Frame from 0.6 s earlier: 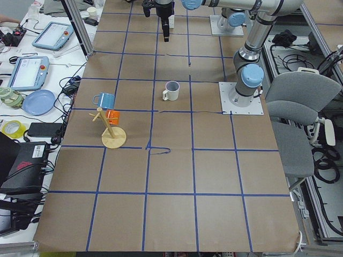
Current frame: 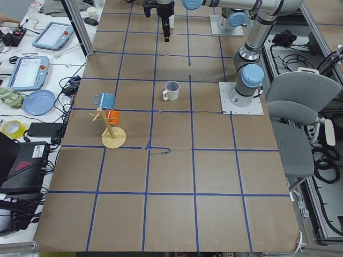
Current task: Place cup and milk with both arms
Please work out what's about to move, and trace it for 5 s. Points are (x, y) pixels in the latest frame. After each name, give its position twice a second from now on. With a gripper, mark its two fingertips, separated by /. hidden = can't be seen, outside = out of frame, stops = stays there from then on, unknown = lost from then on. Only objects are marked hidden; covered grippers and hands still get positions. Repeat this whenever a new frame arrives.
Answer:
blue and white milk carton: (169, 15) (169, 15) (169, 15) (169, 15) (169, 15) (169, 15) (169, 15) (167, 14) (166, 12) (166, 15) (168, 22)
left gripper: (167, 42)/(167, 37) (168, 43)/(168, 38) (169, 44)/(169, 40) (169, 44)/(169, 39) (169, 44)/(169, 39) (170, 45)/(170, 40) (170, 51)/(170, 46) (173, 68)/(172, 63) (176, 85)/(174, 80) (176, 94)/(174, 89) (173, 92)/(171, 88)
right gripper: outside outside outside outside outside outside outside outside outside (166, 8)/(166, 4) (168, 15)/(168, 12)

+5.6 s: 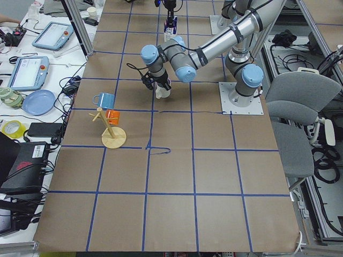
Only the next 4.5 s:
white mug: (163, 89) (163, 77) (164, 65) (165, 60) (167, 61) stops
left gripper: (168, 89)/(167, 86) (168, 77)/(167, 74) (168, 64)/(167, 61) (167, 57)/(166, 54) (164, 55)/(164, 51) (161, 52)/(161, 48) (157, 47)/(157, 43) (158, 46)/(158, 41) (163, 47)/(163, 42) (167, 48)/(167, 43)

